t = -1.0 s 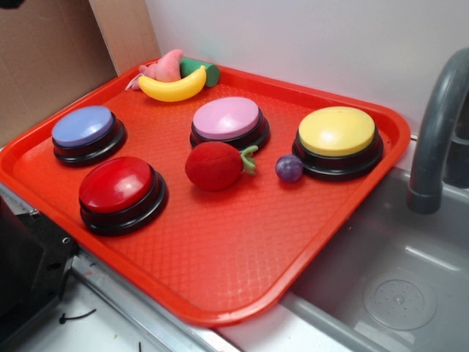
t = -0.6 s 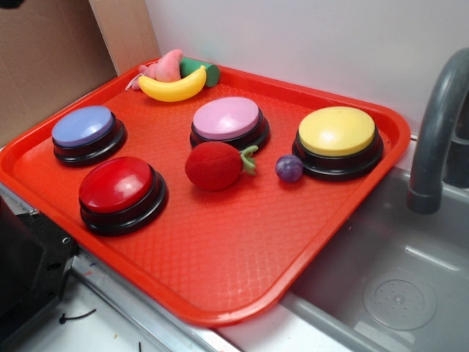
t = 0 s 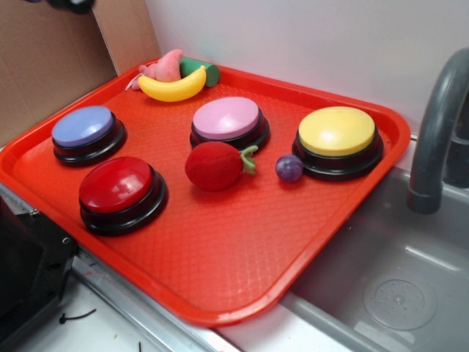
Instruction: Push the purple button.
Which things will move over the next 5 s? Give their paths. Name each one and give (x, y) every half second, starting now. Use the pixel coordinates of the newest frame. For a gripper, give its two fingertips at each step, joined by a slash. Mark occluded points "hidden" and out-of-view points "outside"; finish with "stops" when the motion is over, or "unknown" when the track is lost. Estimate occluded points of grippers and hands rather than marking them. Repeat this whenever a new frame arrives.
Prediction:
robot's right gripper: (47, 28)/(87, 38) (75, 41)/(118, 49) (75, 41)/(118, 49) (75, 41)/(118, 50) (75, 41)/(118, 49) (90, 52)/(137, 50) (65, 84)/(116, 81) (50, 125)/(98, 126) (67, 140)/(114, 141) (54, 113)/(103, 113) (39, 84)/(90, 82)

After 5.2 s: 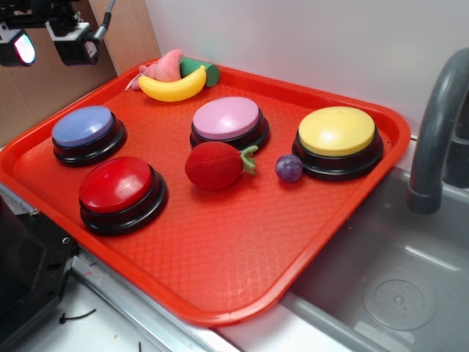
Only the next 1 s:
robot's right gripper: (38, 83)/(89, 81) (37, 77)/(89, 77) (40, 70)/(91, 69)

